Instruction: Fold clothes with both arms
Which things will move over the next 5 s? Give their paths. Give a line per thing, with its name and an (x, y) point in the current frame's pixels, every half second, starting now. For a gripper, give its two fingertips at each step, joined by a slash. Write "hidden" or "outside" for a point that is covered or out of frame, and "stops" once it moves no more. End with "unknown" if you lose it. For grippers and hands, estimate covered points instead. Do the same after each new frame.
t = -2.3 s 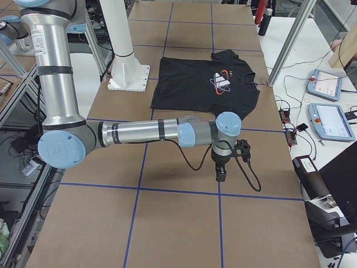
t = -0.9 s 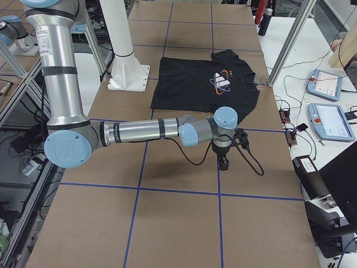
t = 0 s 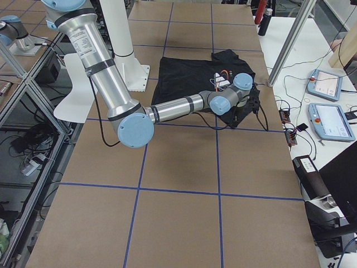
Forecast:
robot's right gripper: (233, 113)/(233, 127) (237, 117)/(235, 130) (233, 120)/(232, 131) (232, 121)/(231, 131) (233, 123)/(232, 132) (233, 124)/(232, 132) (233, 124)/(232, 131) (234, 125)/(233, 132) (233, 125)/(233, 132) (233, 127)/(233, 129) (235, 120)/(234, 120)

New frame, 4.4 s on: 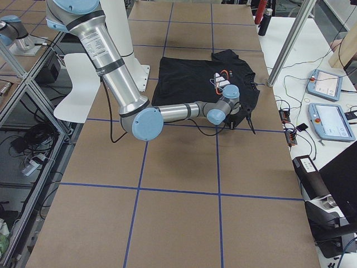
robot's left gripper: outside outside outside outside outside outside (220, 7)/(217, 11) (226, 25)/(224, 28) (228, 37)/(228, 41) (229, 43)/(228, 47) (230, 46)/(230, 49)
robot's right gripper: (233, 127)/(233, 129) (234, 122)/(234, 122) (232, 100)/(232, 100) (230, 87)/(230, 87) (228, 86)/(228, 86) (228, 82)/(227, 88) (223, 74)/(220, 86) (216, 76)/(213, 89) (215, 78)/(212, 91) stops

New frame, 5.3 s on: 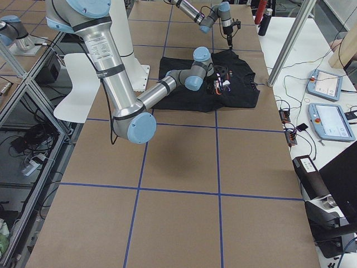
robot's left gripper: (231, 47)/(230, 50) (230, 49)/(229, 51) (229, 49)/(229, 51) (229, 50)/(229, 50) (230, 49)/(230, 49) (231, 47)/(231, 47) (232, 54)/(232, 54) (230, 60)/(230, 60) (227, 63)/(227, 63) (222, 57)/(224, 58) (217, 50)/(219, 51)
robot's right gripper: (215, 81)/(212, 94) (215, 81)/(212, 93) (215, 81)/(212, 93) (216, 81)/(213, 93) (217, 80)/(214, 93) (218, 80)/(215, 93) (218, 81)/(215, 93) (218, 81)/(215, 94) (218, 81)/(215, 93) (215, 80)/(211, 92) (195, 82)/(187, 93)

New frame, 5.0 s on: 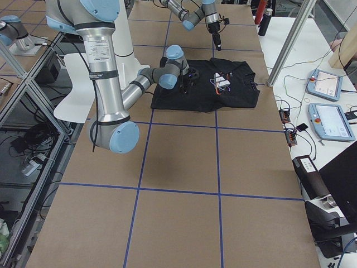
robot's left gripper: (217, 50)/(219, 51) (216, 51)/(218, 52) (216, 51)/(218, 52) (216, 51)/(217, 52) (216, 51)/(217, 52) (216, 51)/(217, 52) (216, 51)/(218, 53) (215, 50)/(217, 51) (200, 48)/(202, 48) (175, 50)/(178, 53) (165, 51)/(166, 55)
robot's right gripper: (194, 82)/(187, 94) (167, 88)/(161, 99) (158, 96)/(151, 107) (157, 100)/(150, 110) (155, 102)/(150, 110) (154, 102)/(150, 110) (152, 107)/(151, 108) (151, 105)/(150, 105) (146, 99)/(146, 99) stops

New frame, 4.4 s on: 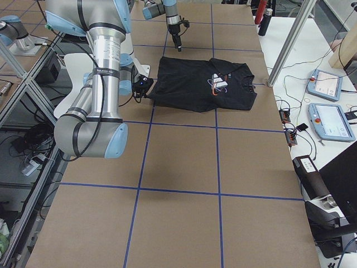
robot's left gripper: (178, 50)/(181, 52) (166, 51)/(167, 55) (165, 50)/(164, 54) (166, 53)/(165, 55) (165, 55)/(164, 57) (164, 57)/(163, 59) (164, 58)/(163, 59) (164, 58)/(163, 59) (164, 58)/(164, 59) (164, 58)/(164, 59) (163, 55)/(163, 55)

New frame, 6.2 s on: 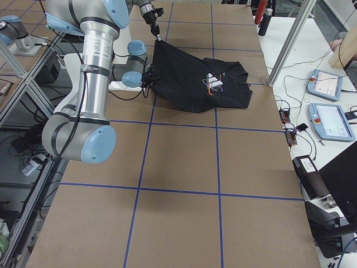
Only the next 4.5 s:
black printed T-shirt: (199, 80) (203, 80) (210, 81) (217, 82) (221, 82) stops
robot's left gripper: (160, 42)/(160, 42) (170, 37)/(170, 37) (191, 40)/(191, 40) (212, 42)/(212, 42) (225, 46)/(225, 46) (231, 51)/(231, 51) (237, 48)/(238, 48) (238, 40)/(245, 38) (238, 37)/(245, 34) (237, 36)/(244, 33)
robot's right gripper: (150, 87)/(150, 87) (167, 82)/(167, 82) (195, 80)/(195, 80) (217, 88)/(217, 88) (229, 97)/(229, 98) (234, 101)/(234, 102) (242, 95)/(239, 98) (236, 85)/(228, 94) (215, 88)/(207, 97) (208, 96)/(200, 105)

